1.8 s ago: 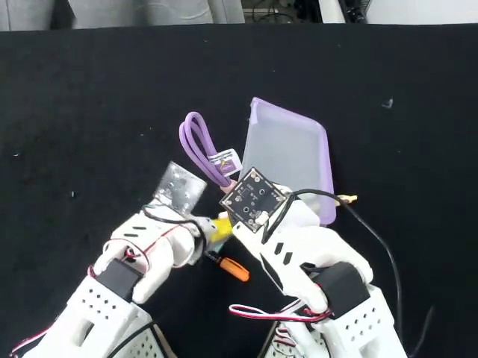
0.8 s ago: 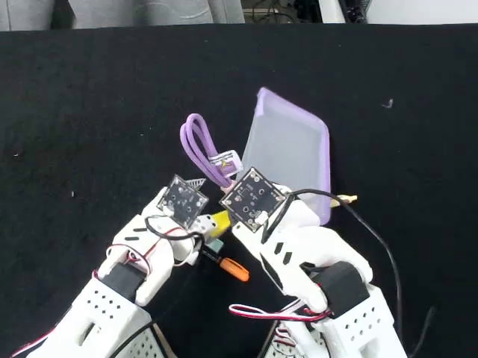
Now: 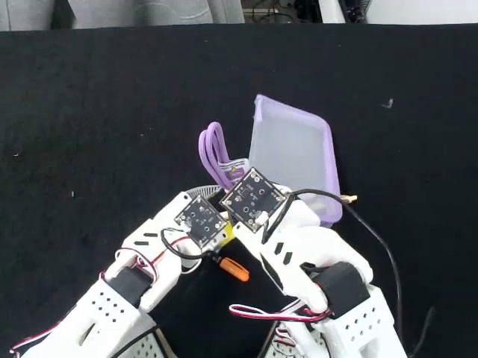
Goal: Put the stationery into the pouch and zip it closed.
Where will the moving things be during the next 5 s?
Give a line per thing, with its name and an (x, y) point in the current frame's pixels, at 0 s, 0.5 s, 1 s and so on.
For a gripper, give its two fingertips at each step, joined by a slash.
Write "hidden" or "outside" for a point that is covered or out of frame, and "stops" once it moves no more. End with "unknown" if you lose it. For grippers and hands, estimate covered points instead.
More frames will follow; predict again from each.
purple mesh zipper pouch: (293, 160) (292, 157) (282, 149) (277, 147) (269, 143) (265, 139) (267, 141) (287, 147) (296, 148) stops
left gripper: (245, 216)/(223, 187) (243, 205)/(226, 182) (229, 186)/(223, 176) (217, 171)/(214, 167) (202, 162)/(199, 159) (198, 158)/(194, 156) (199, 158)/(195, 155) (231, 179)/(204, 163) (235, 177)/(209, 161) (253, 182)/(220, 164) (262, 180)/(225, 162)
right gripper: (233, 192)/(239, 187) (234, 191)/(240, 186) (234, 191)/(240, 186) (243, 189)/(249, 185) (268, 186)/(274, 183) (295, 185)/(302, 181) (304, 186)/(311, 183) (304, 192)/(311, 188) (296, 193)/(302, 189) stops

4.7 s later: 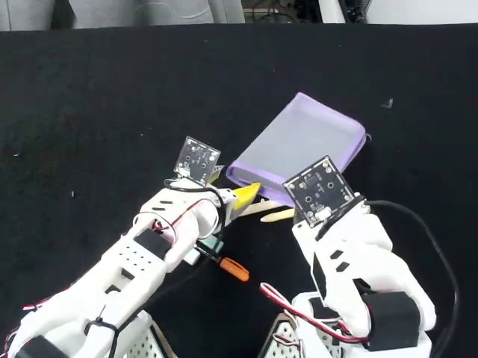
purple mesh zipper pouch: (297, 151) (296, 151) (296, 151) (296, 151) (297, 151) (301, 152) (301, 148) (266, 135) (187, 129) (108, 122) (62, 123)
left gripper: (261, 183)/(224, 166) (262, 177)/(226, 160) (262, 175)/(226, 158) (262, 173)/(226, 156) (264, 166)/(229, 150) (265, 155)/(235, 141) (252, 135)/(241, 131) (219, 128)/(213, 125) (143, 128)/(138, 124) (66, 127)/(62, 123) (20, 131)/(16, 128)
right gripper: (296, 193)/(302, 189) (296, 198)/(302, 195) (293, 200)/(299, 196) (290, 201)/(296, 197) (288, 201)/(295, 198) (288, 201)/(295, 198) (288, 201)/(295, 198) (286, 201)/(294, 197) (276, 201)/(292, 191) (265, 200)/(289, 185) (253, 210)/(272, 183)

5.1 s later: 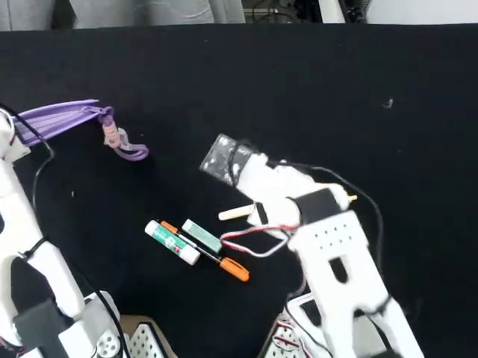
purple mesh zipper pouch: (57, 124) (28, 136) (28, 136) (82, 132) (135, 129) (162, 132) (166, 127) (171, 124) (174, 123) (170, 120) (149, 117)
cream white pen: (266, 205) (266, 205) (265, 201) hidden hidden (267, 63) (242, 75) (219, 93) (202, 106) (196, 108) hidden
yellow pen: (308, 208) (308, 208) (308, 208) (310, 214) (313, 220) stops
left gripper: (15, 133)/(11, 129) outside outside outside (102, 124)/(99, 119) (117, 126)/(114, 120) (122, 124)/(119, 119) (127, 123)/(124, 118) (131, 123)/(128, 118) (127, 121)/(124, 116) (107, 119)/(104, 114)
right gripper: (251, 213)/(267, 183) (248, 219)/(255, 189) (247, 207)/(248, 198) (249, 179)/(253, 170) (251, 151)/(258, 142) (256, 80)/(269, 72) (233, 68)/(252, 64) (213, 85)/(235, 80) (194, 99)/(220, 92) (181, 109)/(216, 91) (206, 132)/(253, 96)

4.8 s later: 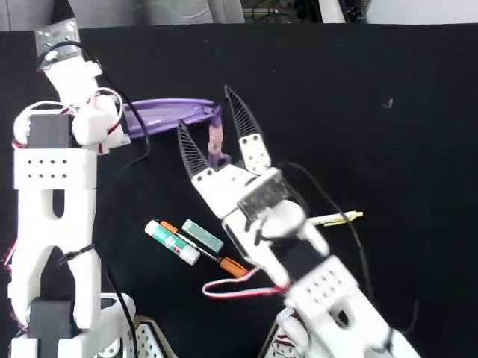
purple mesh zipper pouch: (164, 117) (132, 117) (125, 117) (125, 117) (125, 118) (125, 119) (125, 119) (137, 120) (165, 124) (182, 127) (182, 127)
yellow pen: (313, 222) (313, 222) (313, 222) (313, 221) (312, 220) hidden hidden hidden hidden (288, 74) (234, 85)
left gripper: (122, 119)/(119, 113) (90, 120)/(87, 115) (81, 122)/(78, 116) (81, 122)/(79, 117) (82, 123)/(79, 118) (82, 124)/(79, 119) (82, 124)/(79, 119) (94, 124)/(91, 119) (123, 126)/(120, 121) (140, 127)/(137, 122) (140, 127)/(137, 122)
right gripper: (179, 119)/(225, 85) (240, 161)/(281, 121) (269, 232)/(281, 184) (278, 245)/(280, 205) (280, 233)/(281, 215) (281, 204)/(284, 196) (282, 165)/(288, 158) (286, 124)/(295, 118) (294, 80)/(307, 76) (282, 61)/(297, 58) (239, 81)/(254, 75)

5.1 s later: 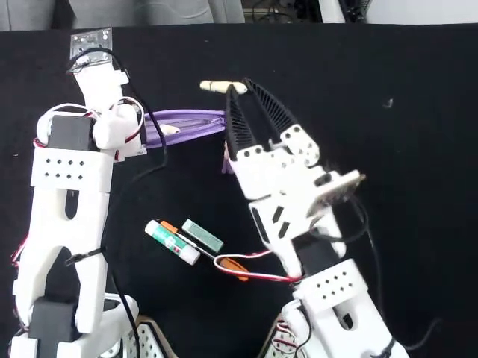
purple mesh zipper pouch: (181, 127) (176, 127) (175, 125) (175, 126) (169, 125) (162, 124) (148, 122) (101, 119) (77, 118) (69, 119) (62, 120)
yellow pen: (223, 87) (217, 92) (207, 107) (205, 124) (190, 125) (172, 124) (147, 123) (100, 122) (74, 123) (65, 125) (58, 127)
left gripper: (140, 128)/(137, 122) (134, 127)/(131, 122) (133, 127)/(130, 122) (133, 127)/(130, 122) (127, 126)/(124, 120) (119, 124)/(117, 119) (105, 123)/(102, 118) (60, 124)/(56, 120) (37, 125)/(33, 121) (29, 127)/(26, 122) (22, 129)/(19, 125)
right gripper: (231, 85)/(246, 78) (226, 93)/(240, 85) (215, 106)/(229, 97) (213, 122)/(225, 112) (211, 133)/(233, 114) (207, 144)/(243, 114) (204, 158)/(248, 120) (203, 181)/(231, 152) (190, 215)/(207, 188) (186, 231)/(198, 209) (193, 230)/(202, 218)

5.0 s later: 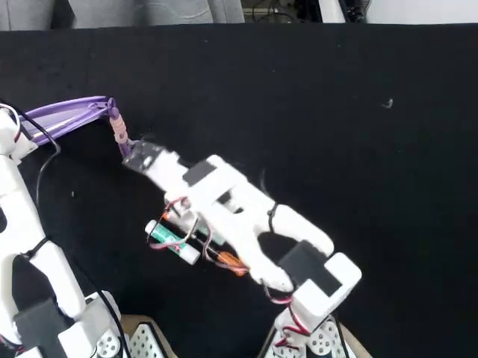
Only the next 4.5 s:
purple mesh zipper pouch: (62, 120) (75, 116) (140, 122) (152, 125) (158, 125) (158, 127) (151, 125) (124, 120) (101, 118) (82, 119)
yellow pen: (58, 127) (69, 122) (132, 127) (140, 130) (149, 131) (153, 132) (146, 129) (117, 124) (94, 124) (76, 126)
green eraser: (205, 229) (229, 174) hidden (219, 73) (163, 101) (161, 117) hidden hidden hidden hidden
left gripper: (22, 129)/(19, 125) (36, 125)/(32, 120) (97, 122)/(94, 116) (107, 123)/(104, 118) (114, 125)/(111, 119) (114, 125)/(111, 119) (108, 125)/(105, 119) (81, 122)/(78, 117) (59, 122)/(55, 117) (39, 124)/(35, 120)
right gripper: (193, 230)/(202, 218) (216, 166)/(228, 158) (223, 82)/(239, 75) (210, 66)/(229, 58) (158, 99)/(174, 86) (155, 113)/(170, 101) (154, 120)/(185, 96) (172, 137)/(199, 117) (176, 180)/(193, 165) (178, 225)/(192, 209)

